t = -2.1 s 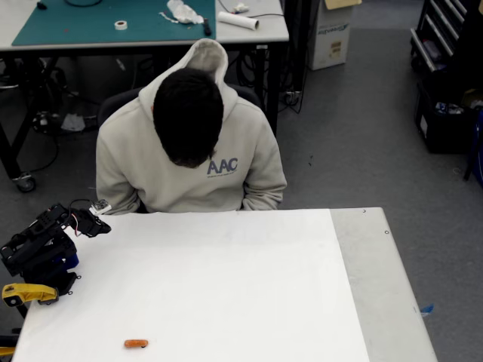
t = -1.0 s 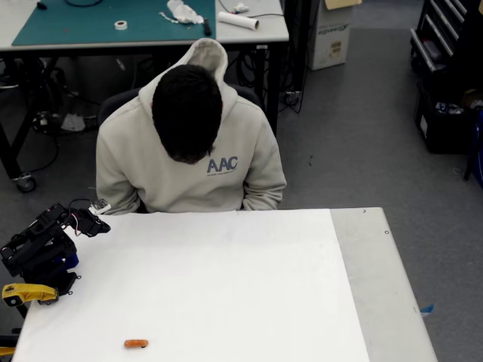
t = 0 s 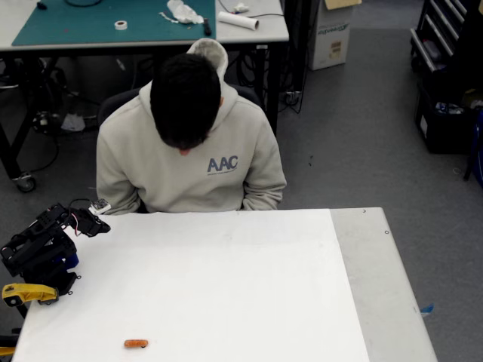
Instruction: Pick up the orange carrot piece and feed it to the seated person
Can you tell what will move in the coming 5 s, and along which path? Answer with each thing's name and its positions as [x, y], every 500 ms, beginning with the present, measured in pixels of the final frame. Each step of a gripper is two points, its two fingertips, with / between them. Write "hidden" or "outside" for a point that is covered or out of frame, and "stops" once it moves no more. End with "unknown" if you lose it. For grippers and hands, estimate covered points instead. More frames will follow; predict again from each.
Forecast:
gripper: [111, 230]/[111, 230] [111, 230]/[111, 230] [111, 230]/[111, 230] [111, 230]/[111, 230] [112, 228]/[112, 228] [116, 208]/[116, 208] [139, 221]/[139, 221] [159, 242]/[159, 242] [156, 279]/[156, 279] [139, 311]/[139, 311] [130, 334]/[130, 334]

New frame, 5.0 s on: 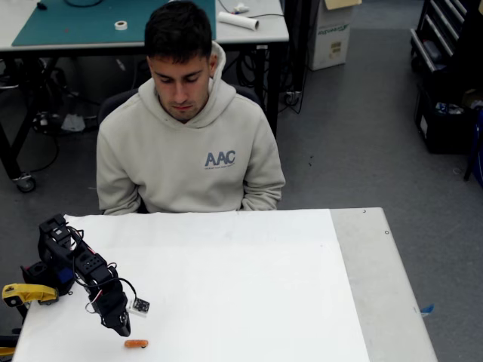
orange carrot piece: [136, 344] [136, 344] [136, 344] [136, 344] [136, 344] [136, 344] [136, 344] [136, 342] [138, 337] [145, 333] [158, 328]
gripper: [130, 334]/[130, 334] [131, 335]/[131, 335] [135, 333]/[132, 344] [133, 332]/[130, 350] [128, 338]/[124, 357] [128, 337]/[125, 357] [129, 337]/[125, 356] [132, 334]/[129, 353] [132, 334]/[131, 341] [132, 334]/[131, 339] [145, 336]/[144, 340]

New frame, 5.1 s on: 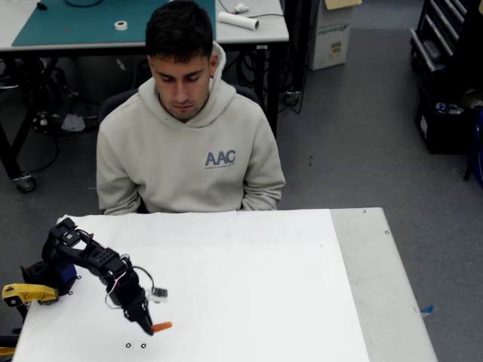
orange carrot piece: [160, 327] [192, 250] [185, 166] [184, 141] [182, 124] [185, 119] [184, 115] stops
gripper: [153, 330]/[152, 334] [189, 259]/[188, 261] [191, 171]/[190, 170] [190, 148]/[190, 144] [190, 131]/[189, 127] [194, 123]/[192, 120] [188, 117]/[187, 114] [189, 117]/[187, 114] [192, 121]/[191, 118] [204, 136]/[199, 126] [208, 145]/[203, 136]

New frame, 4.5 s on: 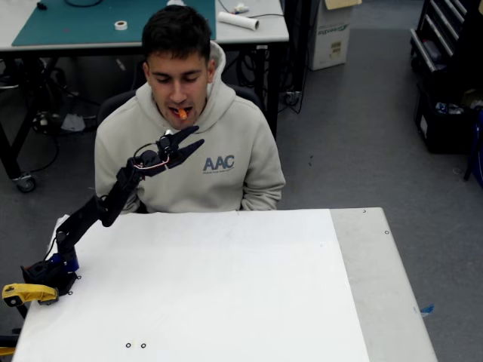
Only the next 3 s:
gripper: [204, 136]/[199, 126] [208, 145]/[203, 136] [218, 164]/[218, 164] [210, 190]/[210, 190] [172, 219]/[172, 219] [138, 225]/[138, 225] [133, 226]/[133, 226]

